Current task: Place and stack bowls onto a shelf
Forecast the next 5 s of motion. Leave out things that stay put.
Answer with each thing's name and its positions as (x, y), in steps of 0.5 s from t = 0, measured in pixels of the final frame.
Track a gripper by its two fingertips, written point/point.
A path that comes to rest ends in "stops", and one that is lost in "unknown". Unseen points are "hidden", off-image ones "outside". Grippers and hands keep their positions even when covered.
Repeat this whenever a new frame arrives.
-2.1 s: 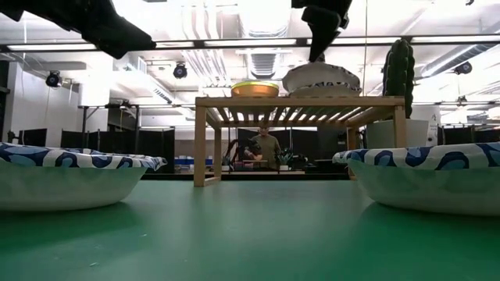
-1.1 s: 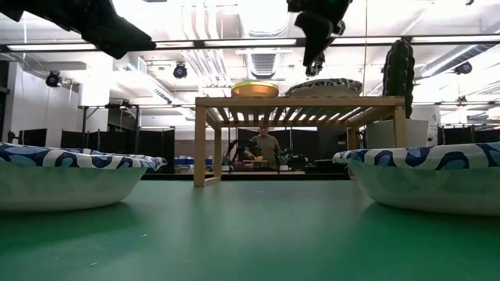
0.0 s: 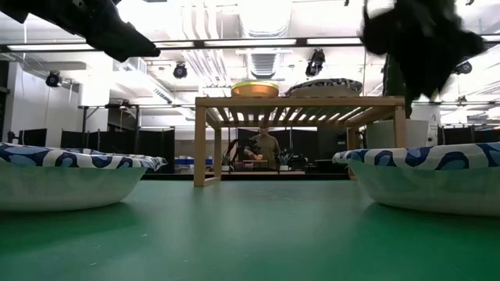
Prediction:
orange bowl: hidden hidden hidden hidden hidden hidden hidden hidden (338, 47) (272, 8) (264, 48)
robot's left gripper: (157, 52)/(153, 48) (159, 49)/(155, 45) (162, 45)/(158, 42) (162, 46)/(158, 43) (162, 46)/(158, 42) (162, 46)/(158, 43) (162, 46)/(158, 43) (162, 46)/(158, 43) (165, 38)/(161, 34) (164, 47)/(164, 44) (156, 45)/(157, 42)
robot's right gripper: (418, 105)/(431, 107) (466, 167)/(480, 164) (475, 141)/(475, 141) outside (313, 11)/(313, 11) (411, 108)/(426, 106) (446, 176)/(462, 172) (446, 142)/(446, 142) outside outside (258, 36)/(258, 36)

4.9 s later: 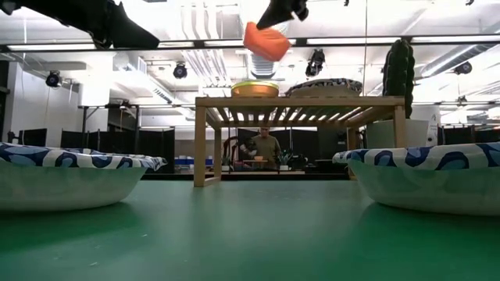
orange bowl: (266, 41) (256, 76) (255, 86) stops
blue patterned paper bowl: (441, 178) (441, 178) (441, 178) (441, 178) (441, 178) (441, 178) (441, 178) (382, 62) (303, 15) (310, 61) (315, 78)
robot's left gripper: (156, 43)/(157, 41) (154, 52)/(155, 50) (154, 55)/(155, 52) (159, 62)/(159, 57) (177, 48)/(178, 39) (198, 48)/(199, 40) (201, 49)/(202, 43) (199, 46)/(200, 44) (188, 12)/(188, 11) (168, 5)/(171, 5) (167, 8)/(170, 9)
robot's right gripper: (259, 27)/(259, 27) (249, 62)/(250, 62) (254, 58)/(258, 58) (293, 33)/(294, 36) (325, 60)/(321, 66) (400, 131)/(386, 139) (395, 154)/(386, 161) (375, 144)/(375, 144) (295, 13)/(295, 13) (327, 55)/(327, 55) (325, 64)/(330, 64)

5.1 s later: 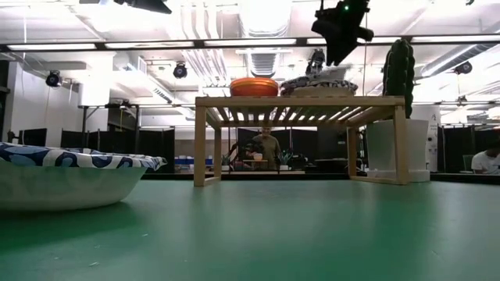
yellow bowl: hidden hidden hidden hidden hidden hidden hidden (222, 21) (245, 54) (250, 70) (253, 83)
blue patterned paper bowl: (61, 176) (61, 176) (61, 176) (61, 176) (65, 176) (77, 175) (90, 176) (98, 177) stops
robot's left gripper: (168, 11)/(170, 12) (168, 26)/(171, 26) (74, 76)/(70, 67) outside outside outside outside (214, 6)/(214, 6) (229, 60)/(229, 60) (235, 60)/(236, 59) (231, 60)/(235, 58)
robot's right gripper: (329, 65)/(334, 64) (332, 57)/(338, 58) outside/(348, 4) outside outside outside outside outside outside outside outside

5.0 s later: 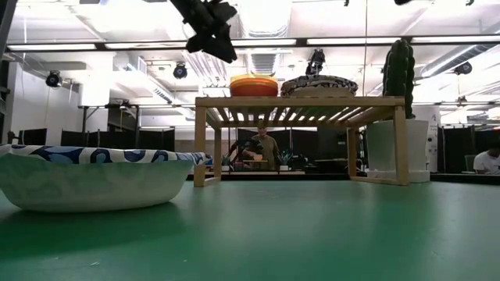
blue patterned paper bowl: (98, 177) (98, 177) (98, 177) (98, 177) (98, 177) (102, 169) (107, 156) (113, 142) (84, 166) (84, 180) (84, 180)
robot's left gripper: (231, 60)/(235, 58) (218, 42)/(218, 38) (171, 32)/(165, 27) (156, 57)/(151, 55) (155, 42)/(150, 38) (156, 44)/(151, 41) (156, 43)/(152, 40) (159, 38)/(154, 35) (160, 2)/outside (147, 30)/(142, 22) (121, 77)/(116, 67)
robot's right gripper: outside outside outside (240, 30)/(245, 37) (195, 117)/(214, 126) (168, 143)/(187, 150) (187, 168)/(194, 170) (172, 162)/(190, 166) (196, 99)/(196, 99) (264, 9)/(264, 9) (214, 92)/(229, 108)

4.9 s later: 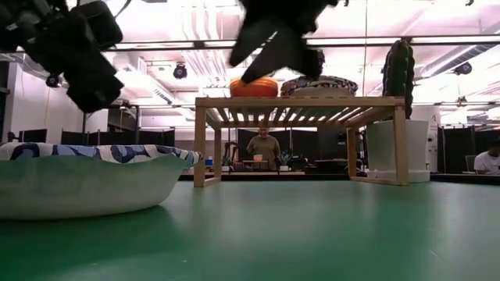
blue patterned paper bowl: (84, 180) (84, 180) (97, 181) (201, 60) (269, 19) (298, 51) (309, 74) (312, 80) stops
robot's left gripper: (117, 84)/(112, 74) (102, 53)/(93, 40) (112, 38)/(104, 25) outside (155, 2)/outside (148, 1)/outside (150, 2)/outside (148, 4)/(146, 1) (138, 22)/(135, 21) (117, 43)/(113, 40) (104, 37)/(100, 31)
robot's right gripper: (232, 66)/(242, 79) (174, 145)/(197, 159) (165, 180)/(172, 182) (224, 52)/(224, 52) outside (314, 34)/(314, 34) (319, 71)/(320, 72) (323, 70)/(327, 71) (326, 52)/(329, 54) (334, 34)/(332, 37) (355, 58)/(354, 60)

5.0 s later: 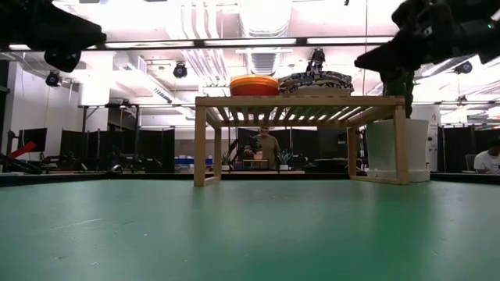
robot's left gripper: (104, 37)/(100, 31) (109, 38)/(106, 32) (122, 32)/(120, 28) (128, 54)/(124, 49) (125, 52)/(120, 47) (127, 58)/(122, 53) (128, 62)/(124, 57) stops
robot's right gripper: (355, 58)/(354, 60) (373, 67)/(371, 69) (389, 55)/(386, 58) (391, 68)/(388, 70) (390, 81)/(387, 82) stops

